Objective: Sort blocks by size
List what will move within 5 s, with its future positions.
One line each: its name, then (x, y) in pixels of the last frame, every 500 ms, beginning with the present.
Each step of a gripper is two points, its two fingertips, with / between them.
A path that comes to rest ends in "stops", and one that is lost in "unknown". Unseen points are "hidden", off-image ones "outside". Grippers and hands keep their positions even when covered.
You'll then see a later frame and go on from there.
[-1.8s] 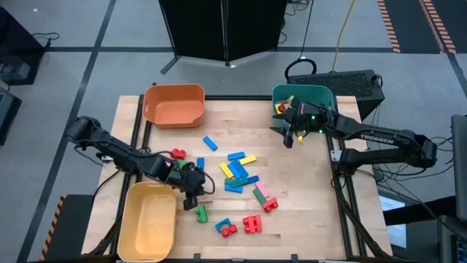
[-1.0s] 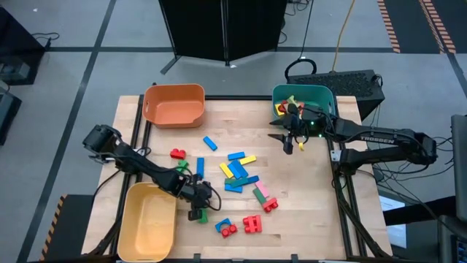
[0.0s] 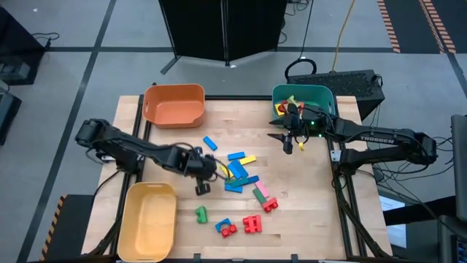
robot's left gripper: (211, 173)/(211, 174) (206, 139)/(207, 141) (196, 114)/(196, 115) (186, 105)/(187, 106) (186, 107)/(187, 108) (181, 108)/(186, 111) (188, 110)/(192, 115) (199, 125)/(202, 130) (205, 138)/(208, 144) (210, 139)/(212, 145) (197, 113)/(199, 118)
robot's right gripper: (267, 134)/(269, 124) (265, 136)/(267, 126) (262, 138)/(264, 129) (262, 139)/(263, 130) (259, 142)/(261, 133) (259, 143)/(260, 134) (258, 145)/(259, 136) (258, 145)/(259, 136) (258, 145)/(259, 136) (258, 145)/(259, 136) (254, 134)/(255, 124)

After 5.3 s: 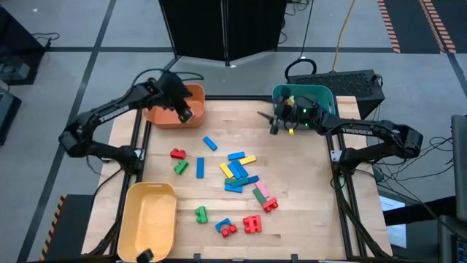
orange plastic bin: (174, 105) (174, 105) (174, 105) (174, 105) (174, 105) (174, 106) (174, 106) (175, 106) (179, 104) (182, 104) (184, 111)
pale wooden arch block: (190, 116) (190, 116) (190, 116) (190, 117) (188, 118) (188, 118) (189, 119) (191, 120) (194, 119) (198, 120) (204, 125)
robot's left gripper: (187, 103)/(190, 108) (183, 107)/(187, 111) (180, 110)/(183, 115) (180, 113)/(183, 117) (188, 108)/(193, 111) (190, 114)/(195, 116) (192, 112)/(198, 112) (191, 116)/(197, 114) (191, 118)/(196, 116) (190, 118)/(195, 116) (204, 114)/(209, 112)

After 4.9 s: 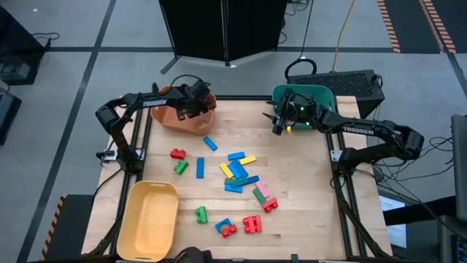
orange plastic bin: (183, 110) (186, 111) (186, 112) (187, 112) (189, 111) (187, 106) (176, 103) (167, 107) (167, 108) (181, 111) (195, 113)
pale wooden arch block: (204, 125) (205, 126) (206, 126) (207, 126) hidden hidden hidden hidden hidden (200, 124) (215, 125)
robot's left gripper: (200, 114)/(206, 112) (204, 117)/(209, 116) (200, 115)/(205, 114) (204, 119)/(209, 120) (209, 125)/(214, 126) (202, 121)/(207, 121) (188, 112)/(194, 112) (186, 110)/(192, 110) (186, 117)/(192, 117) (208, 121)/(212, 121) (208, 116)/(213, 116)

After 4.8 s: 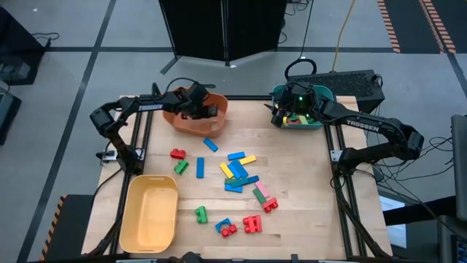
pale wooden arch block: (215, 125) (215, 124) hidden hidden (215, 110) (228, 108) (234, 103) (238, 107) (238, 106) (241, 106) (252, 104)
robot's left gripper: (207, 116)/(212, 116) (211, 115)/(216, 117) (212, 120)/(216, 122) (213, 120)/(213, 120) (210, 107)/(210, 107) (223, 101)/(224, 101) (229, 98)/(230, 98) (233, 102)/(234, 102) (234, 101)/(234, 101) (233, 103)/(234, 103) (229, 101)/(231, 102)
robot's right gripper: (265, 104)/(269, 94) (265, 104)/(269, 95) (264, 101)/(269, 92) (265, 98)/(270, 88) (266, 101)/(271, 92) (261, 107)/(266, 98) (242, 114)/(248, 101) (232, 109)/(238, 97) (236, 112)/(240, 104) (237, 111)/(240, 106) (270, 106)/(273, 102)

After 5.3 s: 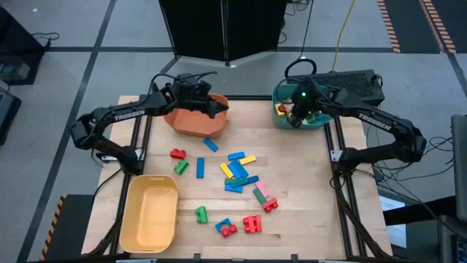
robot's left gripper: (226, 106)/(228, 107) (225, 119)/(226, 122) (227, 127)/(228, 131) (221, 143)/(221, 148) (212, 151)/(210, 156) (214, 145)/(212, 150) (216, 141)/(211, 150) (211, 132)/(206, 140) (214, 145)/(207, 153) (217, 148)/(211, 155) (213, 148)/(210, 153)
robot's right gripper: (291, 110)/(295, 105) (292, 116)/(296, 112) (294, 108)/(303, 101) (287, 98)/(293, 90) (283, 113)/(288, 104) (279, 119)/(284, 112) (277, 123)/(283, 115) stops

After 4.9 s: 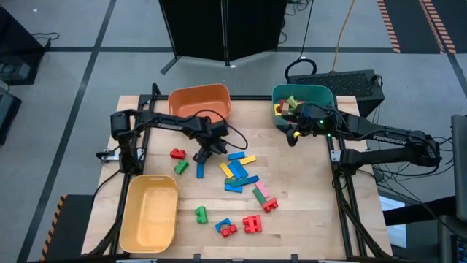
blue rectangular block: hidden (207, 141) (207, 132) (204, 117) (199, 110) (200, 115) (205, 117) stops
yellow rectangular block: (247, 160) (247, 160) (247, 160) (247, 160) (247, 160) (247, 160) (247, 160) (246, 157) (246, 147) (248, 124) (247, 118)
robot's left gripper: (213, 148)/(208, 155) (216, 146)/(215, 149) (222, 134)/(222, 138) (214, 113)/(214, 116) (207, 102)/(209, 105) (205, 106)/(206, 109) (203, 101)/(207, 106) (205, 106)/(209, 110) (217, 113)/(220, 117) (235, 115)/(237, 116) (235, 116)/(238, 117)
robot's right gripper: (276, 126)/(282, 118) (276, 125)/(282, 117) (272, 132)/(278, 124) (264, 142)/(267, 132) (259, 152)/(261, 142) (254, 159)/(255, 149) (249, 162)/(248, 152) (250, 161)/(249, 156) (246, 149)/(246, 145) (247, 127)/(249, 124) (243, 120)/(245, 116)

